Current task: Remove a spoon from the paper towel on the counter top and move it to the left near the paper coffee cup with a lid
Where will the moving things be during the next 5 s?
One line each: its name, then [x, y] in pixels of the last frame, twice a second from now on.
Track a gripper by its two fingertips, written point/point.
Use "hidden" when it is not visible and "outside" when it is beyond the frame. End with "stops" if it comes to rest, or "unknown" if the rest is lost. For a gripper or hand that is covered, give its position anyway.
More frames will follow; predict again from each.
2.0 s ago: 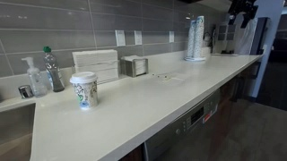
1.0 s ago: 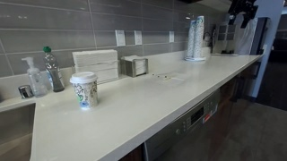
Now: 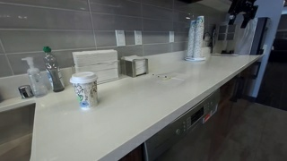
gripper: [243, 28]/[231, 25] [229, 26]/[221, 24] [206, 19]/[203, 14] [199, 26]/[204, 21] [190, 49]/[199, 48] [182, 55]/[188, 58] [180, 56]/[187, 58] [175, 62]/[185, 65] [170, 70]/[180, 74] [168, 73]/[178, 77] [168, 76]/[174, 79]

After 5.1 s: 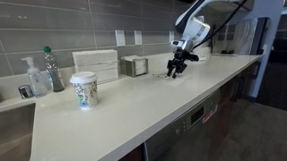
cream plastic spoon: [171, 79] [171, 79] [170, 77] [168, 72] [161, 66] [149, 63] [141, 65] [129, 71] [118, 81] [112, 90] [112, 94]
gripper: [168, 77]/[174, 79] [168, 78]/[172, 79] [169, 78]/[170, 78] [168, 74]/[169, 74] [163, 65]/[164, 65] [143, 64]/[144, 64] [138, 66]/[138, 66] [129, 70]/[129, 70] [117, 81]/[116, 81] [111, 90]/[110, 91] [111, 92]/[109, 94]

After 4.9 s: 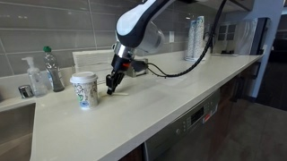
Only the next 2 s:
gripper: [111, 93]/[109, 94] [116, 81]/[109, 84] [140, 67]/[134, 67] [169, 45]/[165, 43] [196, 24]/[193, 23]

